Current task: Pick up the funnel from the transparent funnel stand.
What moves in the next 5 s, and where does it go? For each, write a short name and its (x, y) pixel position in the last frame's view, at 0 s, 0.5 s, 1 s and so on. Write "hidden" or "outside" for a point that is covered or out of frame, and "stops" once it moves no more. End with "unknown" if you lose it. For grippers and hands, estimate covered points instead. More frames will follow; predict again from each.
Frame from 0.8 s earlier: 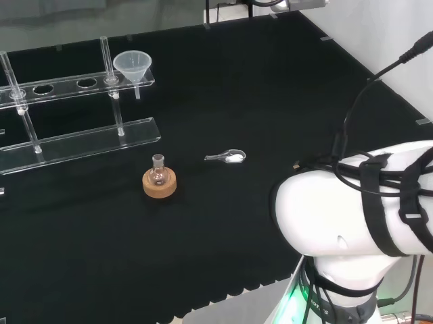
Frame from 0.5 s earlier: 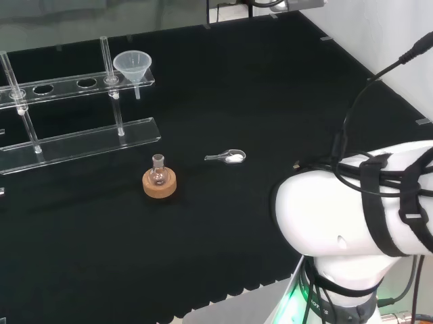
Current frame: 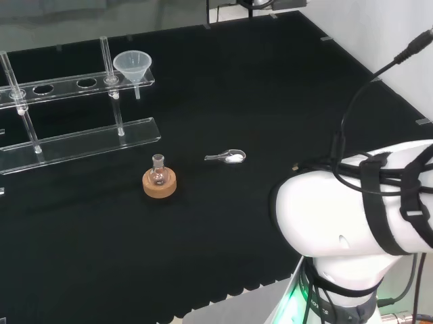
robot's hand: outside outside outside outside outside (102, 2) (100, 11) (105, 32) (105, 36) (100, 43) (103, 51)

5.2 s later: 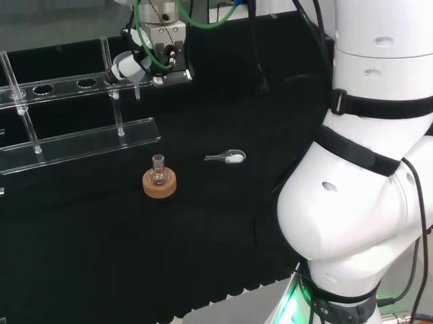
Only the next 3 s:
translucent plastic funnel: (133, 69) (133, 69) (133, 70) (133, 71) (134, 70) (133, 61) (133, 53)
robot's hand: (104, 51) (103, 54) (108, 64) (113, 65) (118, 67) (114, 56) (113, 42)

